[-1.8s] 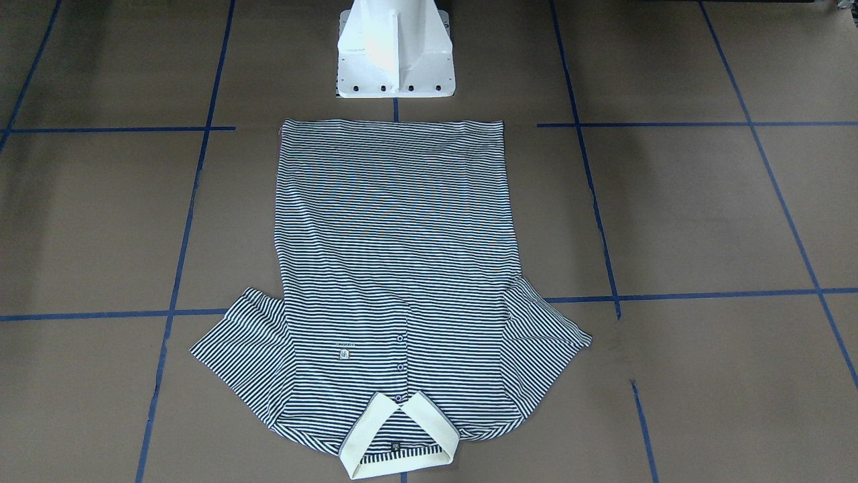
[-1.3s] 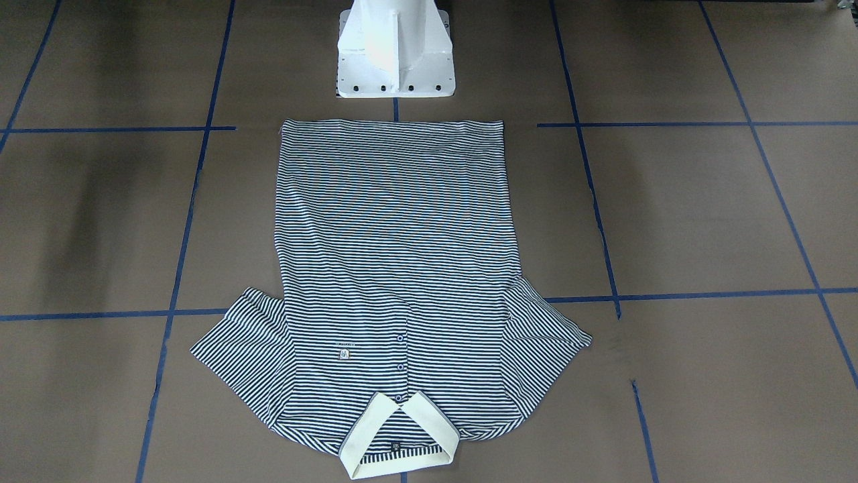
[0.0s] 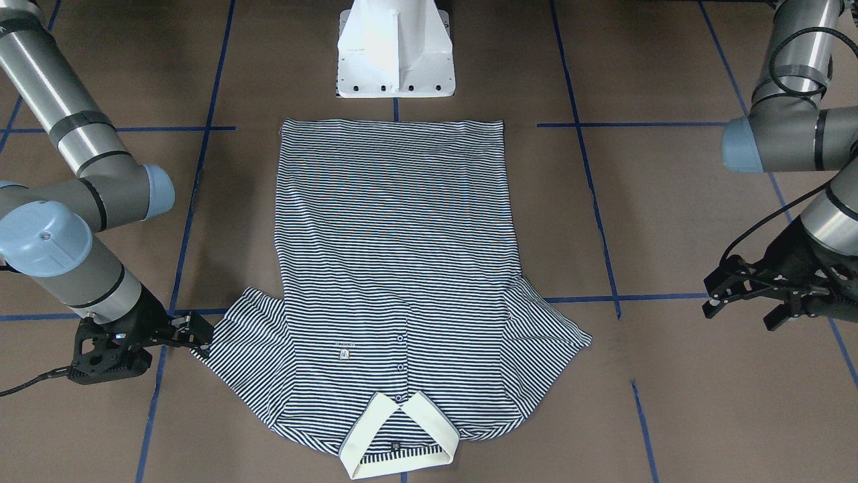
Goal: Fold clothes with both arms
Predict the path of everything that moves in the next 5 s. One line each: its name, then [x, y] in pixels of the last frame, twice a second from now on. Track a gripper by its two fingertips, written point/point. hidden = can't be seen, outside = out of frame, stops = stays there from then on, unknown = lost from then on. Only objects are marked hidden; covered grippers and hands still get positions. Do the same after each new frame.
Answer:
robot's left gripper: [761, 327]/[704, 315] [759, 326]/[701, 314] [758, 325]/[700, 312] [757, 324]/[699, 311] [757, 324]/[698, 311] [756, 324]/[698, 311] [757, 323]/[698, 309] [758, 323]/[699, 309] [756, 323]/[697, 310] [743, 324]/[687, 316] [643, 318]/[597, 328]
robot's right gripper: [211, 357]/[157, 366] [224, 354]/[172, 363] [224, 352]/[178, 361] [217, 355]/[184, 360] [207, 358]/[199, 359] [215, 353]/[213, 353] [266, 335]/[265, 335] [334, 360]/[332, 361] [358, 369]/[344, 373] [361, 366]/[307, 378] [298, 319]/[237, 322]

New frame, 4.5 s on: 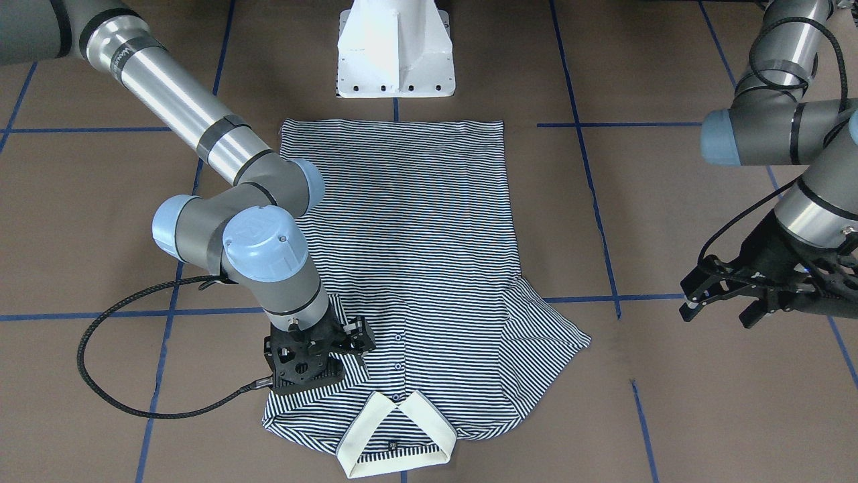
robot's left gripper: [743, 324]/[687, 316] [643, 318]/[596, 328] [603, 318]/[561, 331] [596, 324]/[554, 338] [592, 329]/[554, 340] [586, 335]/[561, 342] [569, 341]/[563, 343] [526, 340]/[525, 341] [477, 358]/[474, 359] [475, 351]/[440, 359] [518, 309]/[466, 313]
robot's right gripper: [361, 366]/[307, 378] [298, 318]/[237, 322] [233, 303]/[169, 309] [225, 303]/[161, 309] [225, 304]/[161, 309] [225, 303]/[162, 309] [223, 303]/[160, 308] [220, 303]/[158, 307] [221, 302]/[158, 307] [219, 305]/[157, 311] [224, 286]/[166, 289]

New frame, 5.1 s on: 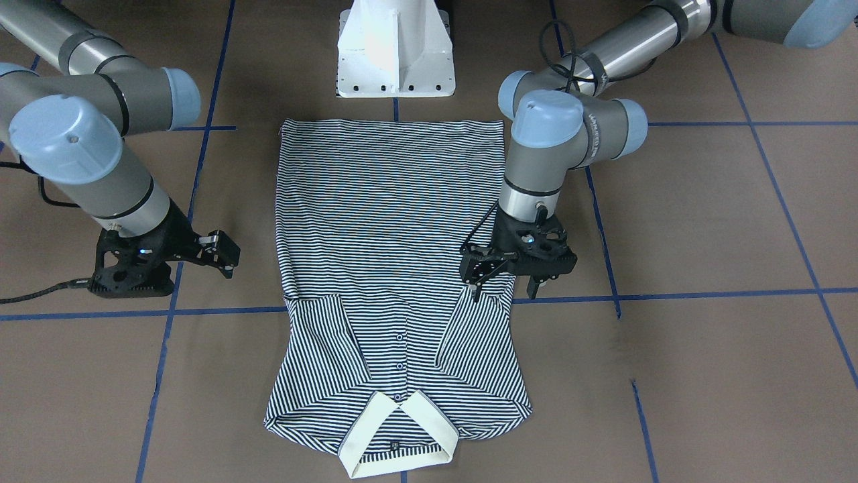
robot's left gripper: [524, 301]/[473, 304] [573, 215]/[523, 209] [586, 187]/[537, 178] [584, 186]/[535, 177] [583, 186]/[534, 177] [583, 186]/[534, 177] [576, 183]/[529, 176] [535, 149]/[496, 153] [514, 120]/[481, 128] stops
robot's right gripper: [228, 277]/[170, 279] [274, 184]/[225, 185] [310, 133]/[267, 133] [308, 131]/[267, 129] [306, 133]/[269, 131] [292, 134]/[286, 134] [293, 126]/[293, 126] stops

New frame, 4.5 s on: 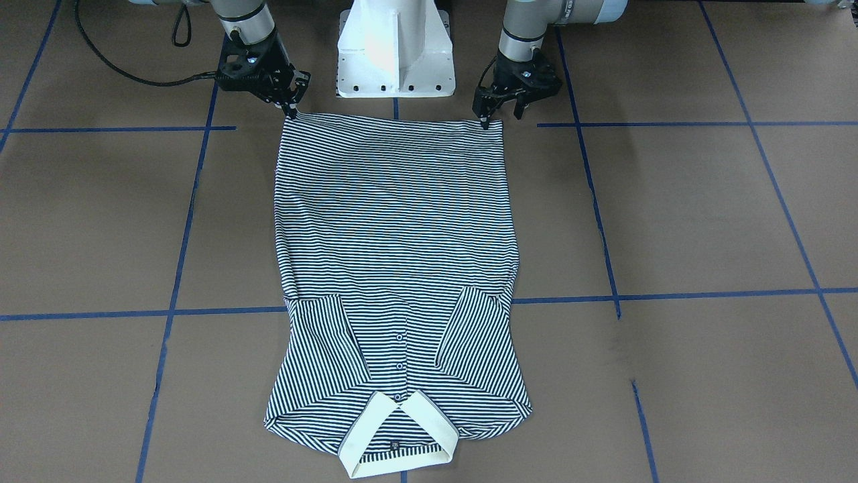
striped polo shirt: [397, 290] [397, 290] [397, 290] [397, 279] [399, 257] [400, 234] [401, 220] [402, 221] [403, 231] [404, 252] [405, 259]
robot's left gripper: [514, 119]/[483, 128] [510, 121]/[482, 129] [497, 126]/[488, 129] [497, 127]/[489, 129] [491, 123]/[490, 123] [485, 82]/[484, 82] [487, 15]/[487, 15] [486, 21]/[485, 21] [502, 96]/[502, 96] [522, 154]/[521, 154] [537, 236]/[536, 236]
robot's right gripper: [294, 120]/[292, 120] [292, 121]/[291, 121] [290, 123]/[290, 122] [290, 123]/[289, 123] [291, 119]/[290, 119] [294, 92]/[294, 92] [277, 32]/[276, 32] [283, 51]/[282, 51] [276, 161]/[275, 161] [263, 242]/[262, 243] [268, 304]/[267, 304]

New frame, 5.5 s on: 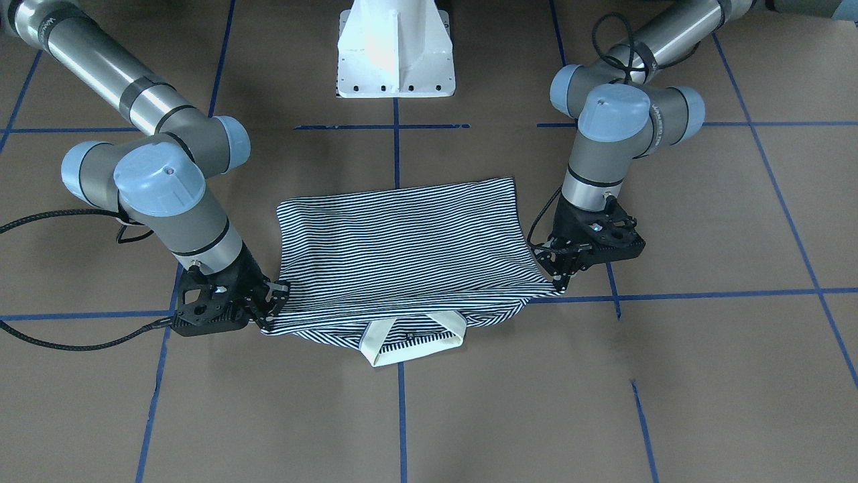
striped polo shirt: [406, 266] [406, 267] [405, 268] [405, 268] [405, 268] [405, 268] [405, 268] [405, 268] [393, 256] [364, 226] [335, 196]
robot's left gripper: [558, 287]/[557, 287] [554, 293]/[553, 293] [549, 291]/[542, 291] [566, 279]/[521, 284] [557, 264]/[509, 267] [548, 254]/[500, 256] [540, 248]/[492, 249] [541, 247]/[493, 248] [543, 249]/[495, 250] [541, 248]/[492, 249] [533, 243]/[485, 243]
robot's right gripper: [270, 330]/[269, 330] [277, 335]/[276, 335] [284, 333]/[277, 334] [309, 316]/[263, 322] [311, 257]/[263, 260] [311, 215]/[264, 213] [310, 216]/[265, 213] [313, 215]/[273, 213] [299, 214]/[295, 213] [287, 196]/[286, 196] [259, 128]/[257, 128]

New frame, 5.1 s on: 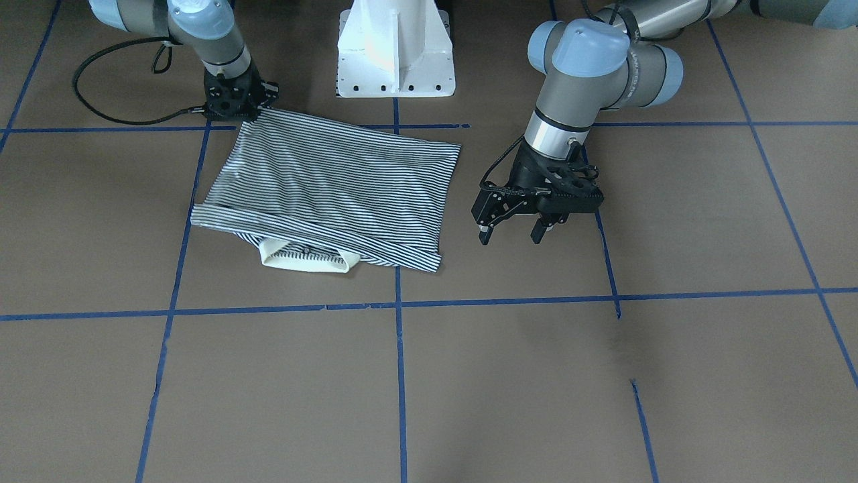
striped polo shirt: [331, 192] [322, 176] [314, 160] [314, 160] [314, 160] [314, 160] [315, 160] [331, 169] [361, 194] [401, 234] [409, 251]
robot's left gripper: [532, 242]/[484, 243] [525, 237]/[478, 237] [489, 201]/[446, 203] [462, 144]/[425, 155] [456, 128]/[420, 140] [451, 131]/[419, 142] [434, 137]/[431, 138] [442, 150]/[441, 151] [485, 217]/[484, 218] [501, 304]/[500, 305] [489, 354]/[488, 354]
robot's right gripper: [258, 116]/[257, 116] [273, 68]/[259, 67] [306, 82]/[266, 79] [311, 104]/[268, 101] [313, 109]/[269, 107] [313, 110]/[268, 108] [312, 111]/[268, 109] [309, 112]/[264, 110] [306, 111]/[261, 110] [305, 114]/[259, 113] [303, 118]/[258, 116]

